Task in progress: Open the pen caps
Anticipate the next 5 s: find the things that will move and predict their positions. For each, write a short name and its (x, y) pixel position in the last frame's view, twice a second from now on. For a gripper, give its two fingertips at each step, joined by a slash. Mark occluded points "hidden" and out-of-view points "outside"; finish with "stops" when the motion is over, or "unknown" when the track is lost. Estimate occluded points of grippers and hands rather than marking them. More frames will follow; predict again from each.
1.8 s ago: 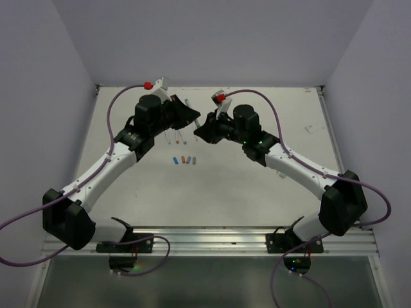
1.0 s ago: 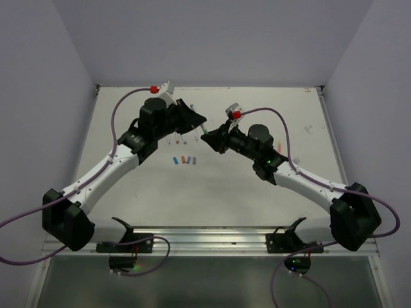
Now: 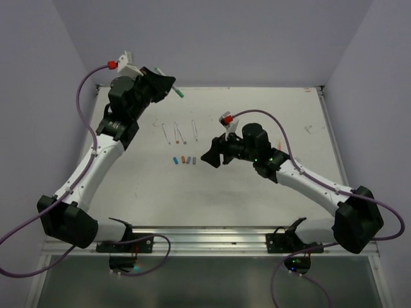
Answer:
white pen with green end: (168, 81) (184, 106) (186, 110) (184, 110) (184, 110) (184, 110) (184, 108) (174, 85) (160, 63) (186, 100) (201, 122)
green pen cap: (180, 94) (192, 121) (193, 124) hidden hidden hidden hidden hidden hidden hidden hidden
robot's left gripper: (172, 79)/(174, 78) (188, 106)/(190, 106) (190, 111)/(192, 111) (188, 110)/(190, 109) (187, 110)/(189, 110) (186, 109)/(189, 109) (190, 112)/(192, 111) (179, 83)/(181, 82) (164, 57)/(167, 56) (192, 102)/(194, 101) (204, 120)/(206, 120)
robot's right gripper: (202, 157)/(210, 150) (191, 132)/(204, 121) (191, 126)/(200, 117) (188, 126)/(195, 119) (185, 127)/(191, 122) (185, 126)/(186, 125) (190, 132)/(191, 130) (203, 157)/(204, 155) (212, 174)/(214, 172) (214, 170)/(216, 169) (213, 169)/(215, 169)

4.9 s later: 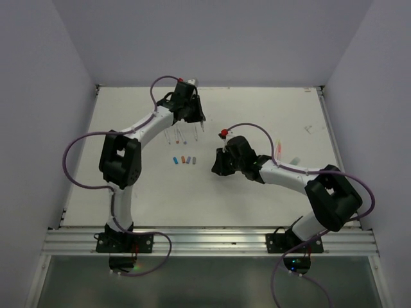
white pen with green end: (202, 121) (200, 127) (200, 131) stops
white pen with yellow tip: (274, 153) (274, 153) (274, 153) (274, 153) (274, 153) hidden hidden (274, 153) (274, 153) (269, 153) (249, 150)
robot's left gripper: (203, 120)/(205, 120) (202, 130)/(204, 130) (199, 131)/(202, 131) (196, 130)/(202, 129) (175, 103)/(195, 99) (154, 129)/(176, 125) (152, 133)/(174, 129) (147, 136)/(169, 132) (147, 137)/(170, 134) (153, 139)/(174, 136) (170, 138)/(189, 135)
robot's right gripper: (213, 169)/(215, 169) (213, 170)/(215, 170) (213, 172)/(215, 171) (212, 168)/(214, 168) (203, 159)/(205, 158) (199, 159)/(205, 159) (206, 152)/(218, 153) (271, 141)/(283, 147) (270, 152)/(276, 155) (272, 154)/(272, 154) (230, 149)/(230, 149)

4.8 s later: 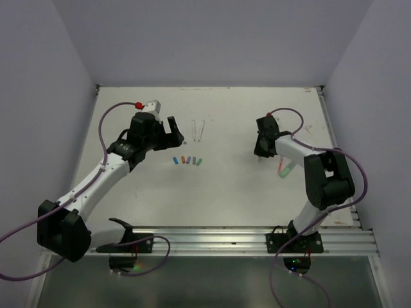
white pen with yellow tip: (261, 151) (223, 148) (192, 146) (191, 146) (191, 144) (191, 142) (193, 138) (198, 157) (209, 176) (226, 156) (240, 151)
robot's left gripper: (162, 141)/(183, 138) (177, 134)/(194, 130) (184, 134)/(193, 132) (190, 133)/(191, 132) (189, 131)/(191, 130) (188, 128)/(190, 128) (188, 119)/(190, 118) (184, 99)/(186, 98) (148, 34)/(150, 33) (188, 102)/(190, 102) (211, 154)/(213, 154)
robot's right gripper: (259, 154)/(259, 154) (202, 150)/(203, 150) (194, 152)/(194, 152) (191, 153)/(194, 152) (188, 153)/(193, 151) (188, 150)/(190, 150) (189, 145)/(191, 144) (191, 151)/(193, 150) (200, 188)/(202, 187) (230, 151)/(232, 151) (238, 152)/(240, 152)

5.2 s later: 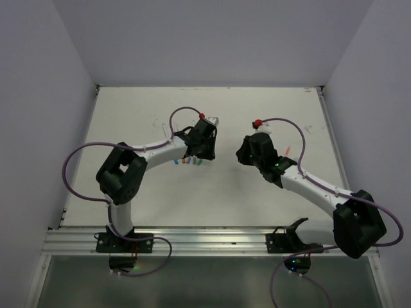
white pen with yellow tip: (240, 151) (239, 153) (237, 152) (227, 138) (217, 134) (207, 131) stops
robot's left gripper: (212, 157)/(214, 157) (207, 160)/(208, 160) (205, 159)/(209, 160) (201, 147)/(211, 149) (168, 137)/(190, 137) (160, 142)/(182, 140) stops
robot's right gripper: (238, 153)/(240, 153) (236, 156)/(238, 156) (235, 156)/(237, 156) (227, 142)/(229, 142) (214, 135)/(216, 136) (206, 132)/(210, 133) (208, 133)/(215, 135) (268, 134)/(274, 138) (280, 154)/(285, 157) (281, 158)/(285, 160) (290, 158)/(295, 161)

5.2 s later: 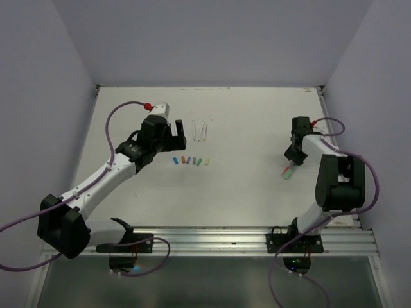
pink highlighter pen: (292, 163) (290, 161) (265, 153) (227, 145) (208, 149) (206, 150) (205, 150) (205, 149) (205, 147) (207, 158) (217, 160)
translucent pink pen cap: hidden hidden hidden (227, 132) (205, 135) (202, 135) (202, 135) (202, 135) (202, 133) hidden hidden
robot's left gripper: (163, 141)/(185, 140) (163, 141)/(185, 140) (170, 142)/(191, 142) (189, 136)/(206, 135) (196, 135)/(207, 133) (201, 133)/(207, 131) (204, 132)/(205, 132) (204, 132)/(205, 131) (203, 128)/(204, 127) (201, 113)/(202, 113) (180, 61)/(182, 60)
robot's right gripper: (291, 160)/(295, 163) (289, 161)/(291, 163) (270, 155)/(271, 155) (222, 142)/(222, 142) (207, 146)/(207, 146) (205, 148)/(205, 148) (204, 148)/(204, 148) (200, 150)/(203, 149) (200, 148)/(201, 148) (202, 146)/(203, 145) (208, 169)/(208, 169)

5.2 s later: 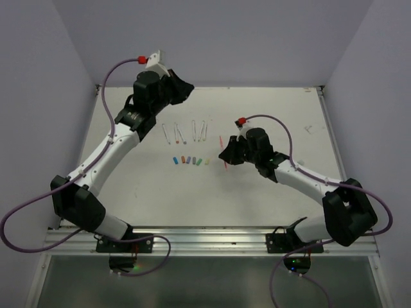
pink highlighter pen: (223, 153) (245, 144) (245, 146) (243, 147) (241, 147) (234, 137) (219, 129) (209, 130) stops
robot's left gripper: (192, 87)/(193, 86) (217, 144)/(218, 144) (215, 160)/(216, 160) (210, 162)/(212, 163) (209, 162)/(213, 163) (207, 137)/(220, 139) (159, 138)/(181, 136) (154, 144)/(176, 142) (155, 143)/(177, 141) (157, 142)/(179, 139) (160, 142)/(182, 140)
robot's right gripper: (220, 155)/(221, 155) (243, 145)/(244, 145) (242, 149)/(244, 149) (240, 151)/(241, 151) (238, 150)/(239, 151) (231, 137)/(232, 137) (215, 130)/(216, 130) (207, 129)/(211, 130) (213, 127)/(223, 131) (280, 140)/(294, 150) (291, 163)/(302, 173)

